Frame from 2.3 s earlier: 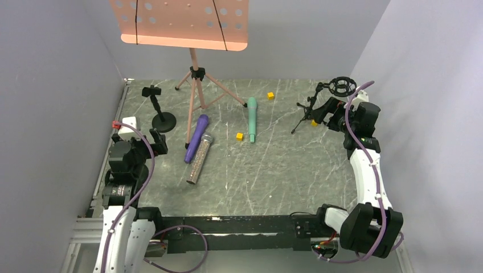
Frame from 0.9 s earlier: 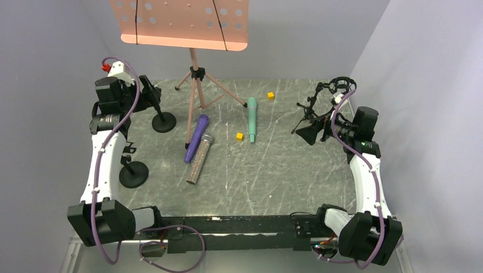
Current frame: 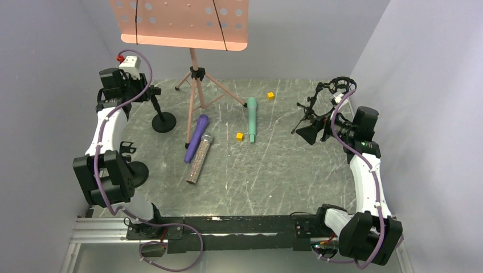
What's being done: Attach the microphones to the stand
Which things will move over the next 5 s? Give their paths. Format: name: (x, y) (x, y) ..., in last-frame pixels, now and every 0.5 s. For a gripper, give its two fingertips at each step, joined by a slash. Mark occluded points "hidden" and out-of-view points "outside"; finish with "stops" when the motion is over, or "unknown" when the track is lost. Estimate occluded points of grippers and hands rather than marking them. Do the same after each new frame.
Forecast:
black round-base microphone stand: (160, 111) (160, 108) (160, 106) (181, 124) (229, 149) (259, 159) (264, 161) stops
glittery microphone with silver head: (200, 159) (200, 159) (200, 159) (207, 161) (215, 165) stops
robot's left gripper: (145, 90)/(152, 91) (149, 90)/(153, 90) (146, 85)/(150, 86) (169, 101)/(174, 103) (225, 122)/(227, 125) (268, 138)/(270, 142) (263, 130)/(273, 151) (222, 124)/(236, 141) (206, 124)/(221, 139) (201, 127)/(216, 143) (200, 127)/(215, 142)
robot's right gripper: (297, 130)/(310, 120) (297, 130)/(311, 120) (297, 130)/(311, 120) (297, 130)/(311, 121) (294, 136)/(305, 123) (292, 149)/(300, 130) (291, 162)/(295, 141) (291, 164)/(295, 143) (295, 144)/(301, 122) (289, 149)/(293, 127) (280, 143)/(278, 122)

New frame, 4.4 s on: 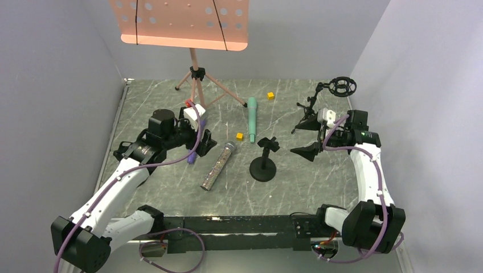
robot's left gripper: (201, 127)/(216, 142) (200, 127)/(215, 142) (200, 126)/(215, 142) (205, 128)/(218, 145) (251, 157)/(250, 181) (263, 148)/(267, 167) (270, 158)/(271, 161) (268, 157)/(271, 161) (254, 147)/(269, 164) (201, 131)/(220, 137) (193, 139)/(209, 141)
robot's right gripper: (291, 149)/(295, 127) (282, 140)/(281, 118) (277, 153)/(274, 132) (285, 152)/(288, 130) (288, 155)/(294, 133) (288, 155)/(293, 133) (288, 155)/(293, 133) (285, 159)/(288, 136) (281, 163)/(283, 140) (282, 162)/(285, 139) (283, 159)/(287, 137)

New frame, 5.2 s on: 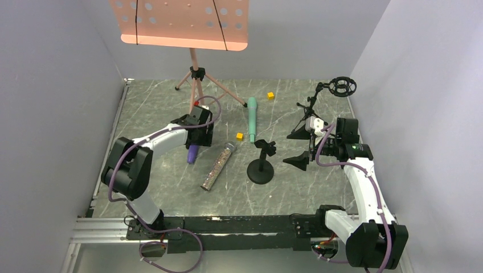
purple microphone: (196, 138) (196, 138) (198, 139) (202, 139) (206, 136) (213, 129) (226, 114) (243, 120) (258, 122) stops
robot's left gripper: (190, 141)/(207, 143) (190, 141)/(207, 145) (191, 141)/(207, 146) (195, 143)/(203, 145) (201, 141)/(208, 143) (208, 134)/(215, 136) (220, 121)/(225, 126) (237, 128)/(241, 134) (254, 130)/(257, 136) (256, 127)/(258, 134) (253, 126)/(256, 133)
robot's right gripper: (283, 159)/(287, 137) (283, 159)/(287, 137) (283, 159)/(287, 137) (283, 159)/(287, 137) (283, 159)/(287, 137) (283, 159)/(287, 137) (283, 160)/(285, 138) (283, 161)/(284, 139) (287, 129)/(285, 106) (286, 130)/(288, 111) (285, 120)/(287, 101)

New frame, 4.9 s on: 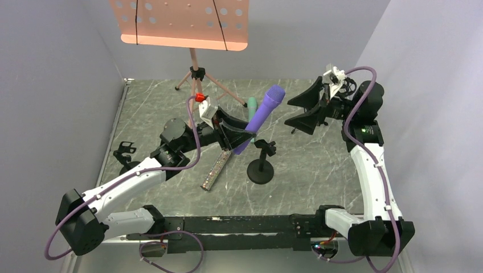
purple microphone: (260, 119) (268, 117) (276, 118) (279, 121) (280, 122) (279, 124) (278, 124) (271, 123) (243, 118) (237, 128) (238, 127)
robot's left gripper: (253, 126)/(256, 133) (261, 124)/(263, 130) (271, 126)/(273, 132) (273, 129)/(274, 135) (274, 120)/(278, 138) (283, 108)/(284, 127) (286, 116)/(288, 127) (280, 119)/(281, 124) (249, 111)/(251, 120) (243, 124)/(246, 131) (243, 122)/(246, 129)
robot's right gripper: (285, 121)/(287, 102) (287, 112)/(285, 96) (283, 112)/(280, 96) (282, 107)/(280, 98) (282, 107)/(280, 98) (280, 112)/(278, 102) (279, 111)/(278, 102) (279, 120)/(278, 102) (283, 132)/(287, 109) (276, 160)/(277, 137) (269, 160)/(269, 138)

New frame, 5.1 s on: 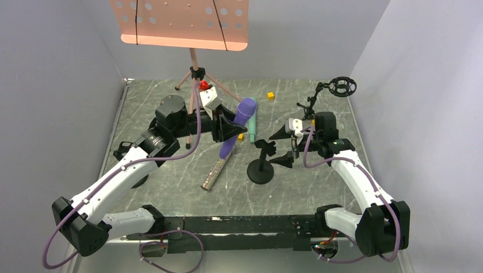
purple microphone: (239, 127) (244, 125) (256, 126) (264, 133) (265, 137) stops
robot's left gripper: (244, 121)/(247, 128) (250, 120)/(252, 127) (262, 122)/(264, 128) (270, 129)/(272, 136) (271, 135)/(272, 142) (272, 135)/(273, 143) (267, 125)/(273, 145) (247, 121)/(252, 144) (256, 133)/(257, 155) (262, 138)/(264, 157) (264, 136)/(266, 153)

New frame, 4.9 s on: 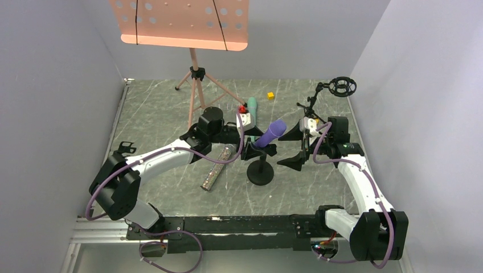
black round-base microphone stand: (261, 164) (260, 164) (245, 149) (193, 127) (171, 118) (163, 113) (159, 110) stops
purple microphone: (266, 139) (264, 137) (239, 119) (181, 99) (158, 92) (151, 87) (147, 86) stops
robot's left gripper: (264, 136)/(266, 153) (264, 140)/(265, 149) (239, 119)/(243, 128) (177, 99)/(186, 103) (147, 95)/(158, 96) (145, 89)/(155, 90) (139, 88)/(158, 90) (123, 90)/(149, 88) (156, 112)/(176, 117) (172, 137)/(191, 146) (171, 137)/(190, 146)
robot's right gripper: (277, 161)/(278, 139) (277, 162)/(278, 139) (279, 161)/(280, 139) (279, 161)/(280, 139) (279, 162)/(280, 139) (279, 161)/(281, 139) (280, 162)/(281, 140) (283, 159)/(285, 137) (304, 133)/(316, 114) (333, 87)/(355, 89) (335, 89)/(355, 95)

